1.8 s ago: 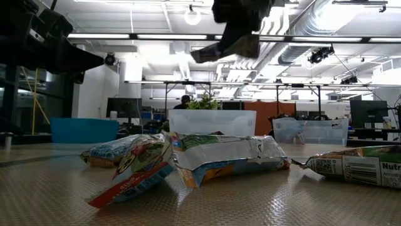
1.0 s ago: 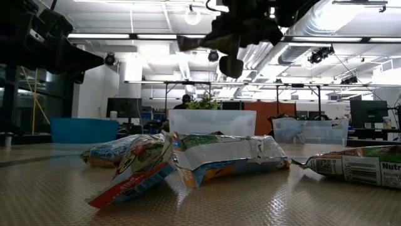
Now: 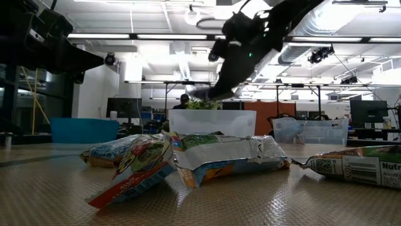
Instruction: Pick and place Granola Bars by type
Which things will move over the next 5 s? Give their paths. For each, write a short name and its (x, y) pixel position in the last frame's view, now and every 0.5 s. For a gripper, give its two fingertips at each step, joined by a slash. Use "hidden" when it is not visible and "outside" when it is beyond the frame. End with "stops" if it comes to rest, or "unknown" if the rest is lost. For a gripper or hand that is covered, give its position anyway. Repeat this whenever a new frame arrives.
dark-ended wrapped granola bar: (209, 94) (214, 118) (214, 125) hidden hidden hidden hidden hidden hidden hidden hidden
robot's right gripper: (208, 96)/(208, 96) (209, 119)/(209, 119) (209, 121)/(208, 121) (208, 105)/(207, 107) (207, 48)/(207, 57) outside/(235, 7) outside (343, 46)/(345, 76) (392, 92)/(386, 119) (368, 128)/(362, 149) (347, 182)/(348, 189)

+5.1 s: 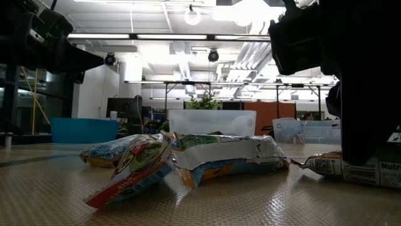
green granola bar with barcode: (358, 166) (356, 167) (355, 166) (353, 124) hidden hidden hidden (132, 1) (127, 23) (123, 45) (119, 67)
robot's right gripper: (340, 183)/(341, 188) (346, 206)/(341, 203) (358, 203)/(354, 203) (334, 106)/(329, 117) outside outside outside outside (136, 34)/(138, 37) (136, 53)/(138, 56) (123, 58)/(124, 60)

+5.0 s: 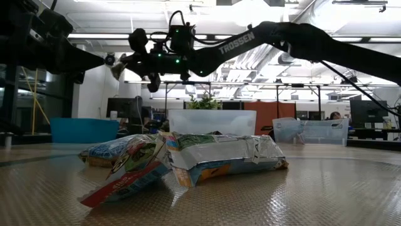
green granola bar with barcode: (119, 67) (124, 41) (129, 16) (134, 9) (135, 6) (134, 5) (134, 7) (133, 6) (132, 2) (138, 1) (136, 1)
robot's left gripper: (103, 62)/(103, 62) (103, 62)/(103, 62) (103, 62)/(103, 62) (103, 63)/(103, 62) (106, 63)/(106, 63) (107, 63)/(107, 63) (108, 41)/(108, 39) (106, 20)/(102, 6) (116, 10)/outside (138, 2)/outside outside
robot's right gripper: (123, 58)/(124, 60) (118, 39)/(118, 41) outside/(124, 2) outside outside outside outside outside outside outside outside

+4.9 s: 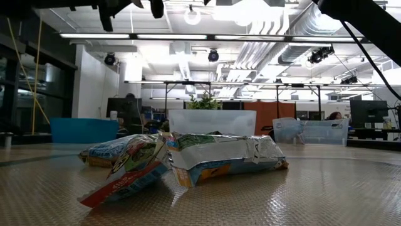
green granola bar with barcode: (136, 1) (135, 1) (133, 1) (133, 2) (127, 7) (103, 35) (94, 75) (88, 90) (82, 102) (79, 112) hidden
robot's left gripper: outside outside outside outside outside (110, 35)/(113, 35) (97, 83)/(100, 82) (90, 97)/(93, 97) (84, 107)/(88, 108) (80, 116)/(84, 116) (79, 116)/(88, 117)

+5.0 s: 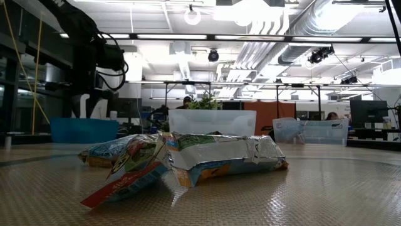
robot's left gripper: (79, 116)/(88, 117) (82, 114)/(94, 115) (134, 73)/(139, 65) (143, 51)/(144, 37) (136, 44)/(137, 29) stops
robot's right gripper: outside outside outside outside outside outside outside outside outside/(327, 16) outside/(326, 9) outside/(318, 7)

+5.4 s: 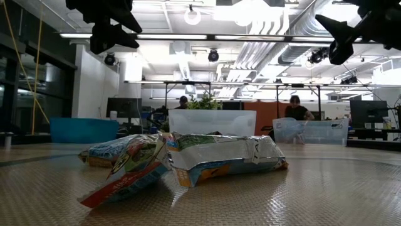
robot's left gripper: (137, 46)/(140, 33) (138, 46)/(141, 34) (138, 46)/(141, 34) (118, 56)/(120, 43) (114, 71)/(122, 57) (103, 116)/(116, 106) (120, 120)/(133, 109) (139, 117)/(153, 103) (137, 116)/(155, 111) (129, 135)/(148, 133) (130, 153)/(150, 152)
robot's right gripper: outside/(316, 15) (324, 25)/(319, 33) (321, 51)/(321, 51) (322, 51)/(320, 53) (322, 51)/(320, 53) (322, 50)/(320, 52) (322, 49)/(320, 52) (322, 50)/(319, 53) stops

